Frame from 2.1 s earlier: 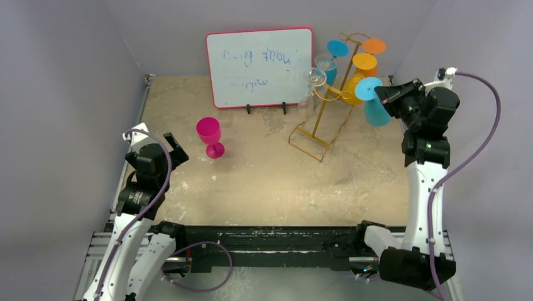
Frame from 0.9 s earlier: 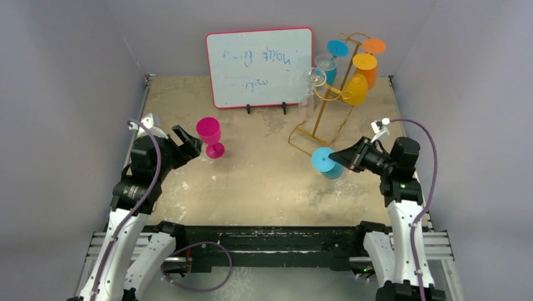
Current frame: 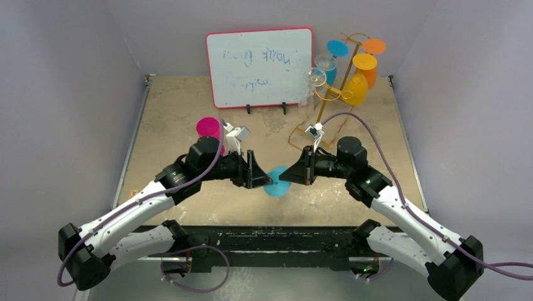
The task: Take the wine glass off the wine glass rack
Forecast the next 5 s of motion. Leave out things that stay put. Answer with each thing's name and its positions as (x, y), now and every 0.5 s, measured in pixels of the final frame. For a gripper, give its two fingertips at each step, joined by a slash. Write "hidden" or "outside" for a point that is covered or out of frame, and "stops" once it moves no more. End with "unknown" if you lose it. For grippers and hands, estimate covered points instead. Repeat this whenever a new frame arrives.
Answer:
blue plastic wine glass: (277, 181) (276, 178) (270, 175) (271, 171) (271, 170) (267, 168) (264, 164) (257, 161) (256, 162) (253, 167) (250, 166)
robot's left gripper: (262, 177)/(271, 180) (271, 184)/(272, 185) (271, 183)/(272, 184) (272, 180)/(272, 181) (250, 165)/(263, 170) (204, 146)/(229, 139) (210, 142)/(234, 131) (228, 134)/(250, 128) (237, 146)/(254, 145) (246, 157)/(247, 157) (242, 156)/(243, 156)
robot's right gripper: (279, 176)/(279, 176) (278, 176)/(278, 176) (277, 183)/(278, 178) (276, 187)/(276, 185) (277, 185)/(277, 185) (267, 191)/(267, 191) (263, 197)/(263, 197) (263, 188)/(263, 188) (268, 188)/(268, 188) (270, 189)/(270, 189) (270, 194)/(269, 183)

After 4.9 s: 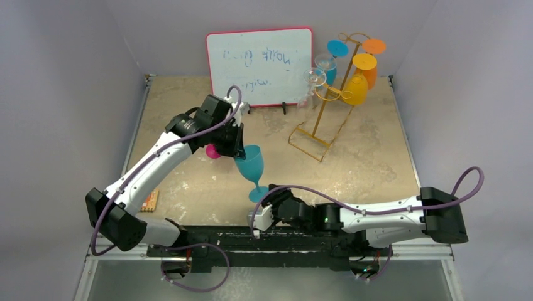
blue plastic wine glass: (251, 168) (249, 152) (248, 143) (245, 135) (242, 132) stops
robot's left gripper: (244, 156)/(245, 157) (238, 144)/(239, 144) (235, 127)/(236, 127) (235, 123)/(236, 123) (236, 119)/(237, 119) (229, 120)/(230, 121) (227, 121)/(229, 121) (226, 123)/(232, 123) (224, 117)/(236, 117) (198, 111)/(219, 109) (162, 149)/(185, 141)
robot's right gripper: (270, 193)/(269, 185) (264, 195)/(273, 174) (277, 184)/(299, 177) (292, 177)/(308, 184) (301, 168)/(319, 177) (309, 167)/(325, 177) (310, 175)/(326, 184) (309, 177)/(326, 186) (309, 180)/(325, 189) (311, 169)/(328, 178) (312, 155)/(331, 165)

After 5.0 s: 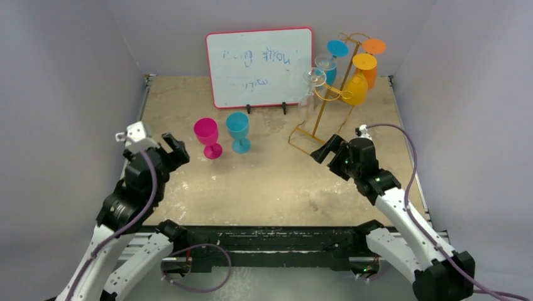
yellow plastic wine glass: (358, 81) (358, 81) (358, 81) (358, 81) (358, 81) (358, 81) (358, 81) (358, 81) (359, 81) (367, 81) (372, 78)
robot's left gripper: (158, 151)/(181, 142) (152, 162)/(175, 149) (150, 164)/(174, 150) (153, 164)/(177, 150) (153, 164)/(177, 150) (155, 164)/(179, 150) (151, 164)/(175, 150) stops
robot's right gripper: (313, 154)/(331, 165) (332, 145)/(344, 161) (366, 119)/(379, 135) (369, 92)/(379, 108) (378, 66)/(386, 84) (380, 58)/(386, 74) (370, 60)/(374, 72) (373, 56)/(377, 63) (372, 61)/(374, 65) (374, 61)/(375, 62) (377, 62)/(377, 62)

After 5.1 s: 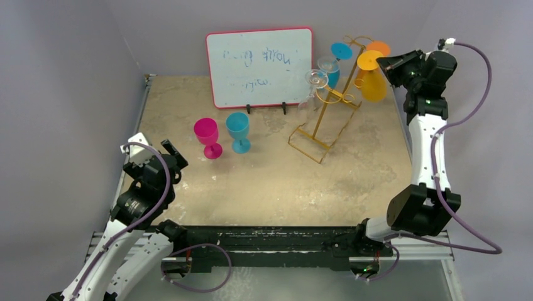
yellow plastic wine glass: (372, 77) (381, 80) (386, 88) (350, 134) (297, 166) (269, 167) (261, 169) (255, 167) (254, 161) (260, 155) (266, 155)
robot's left gripper: (150, 165)/(174, 151) (150, 165)/(174, 151) (150, 165)/(174, 151) (159, 162)/(184, 150) (210, 158)/(229, 156) (239, 162)/(250, 164) (251, 169)/(253, 170) (252, 170)/(252, 170) (252, 166)/(252, 166) (247, 163)/(253, 168) (226, 155)/(241, 154)
robot's right gripper: (380, 59)/(380, 59) (387, 62)/(387, 62) (401, 66)/(401, 66) (354, 132)/(354, 132) (295, 162)/(295, 162) (267, 163)/(267, 163) (261, 166)/(261, 166) (259, 170)/(260, 166) (256, 177)/(256, 175) (259, 176)/(259, 176) (266, 183)/(266, 183)

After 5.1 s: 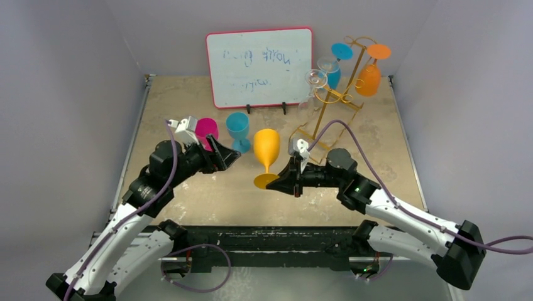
yellow plastic wine glass: (266, 155) (240, 173) (243, 164) (244, 164) (246, 166) (246, 166) (244, 166) (229, 165) (214, 165) (214, 166) (209, 160)
robot's left gripper: (223, 154)/(239, 153) (199, 148)/(218, 138) (201, 145)/(222, 134) (222, 141)/(240, 136) (235, 145)/(241, 144) (238, 146)/(239, 146) (232, 147)/(233, 147) (215, 140)/(216, 140) (197, 147)/(198, 147) (202, 149)/(203, 149) (191, 147)/(192, 147)
robot's right gripper: (266, 186)/(266, 186) (251, 206)/(251, 206) (254, 193)/(254, 193) (254, 192)/(254, 192) (258, 191)/(258, 191) (262, 192)/(262, 189) (261, 192)/(262, 182) (261, 191)/(263, 178) (266, 187)/(274, 170) (282, 170)/(304, 162) (293, 165)/(312, 169)

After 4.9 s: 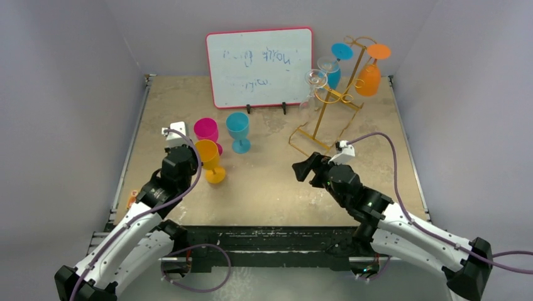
robot's left gripper: (191, 147)/(192, 147) (190, 148)/(191, 148) (188, 148)/(189, 148) (184, 148)/(189, 147) (165, 148)/(185, 140) (147, 155)/(169, 143) (147, 159)/(171, 147) stops
robot's right gripper: (294, 165)/(313, 168) (302, 164)/(317, 172) (304, 165)/(320, 175) (306, 165)/(322, 174) (319, 153)/(334, 165) (342, 140)/(353, 157) (375, 100)/(389, 120) (392, 64)/(402, 82) (394, 50)/(399, 61) (383, 43)/(389, 52) (383, 49)/(390, 57)

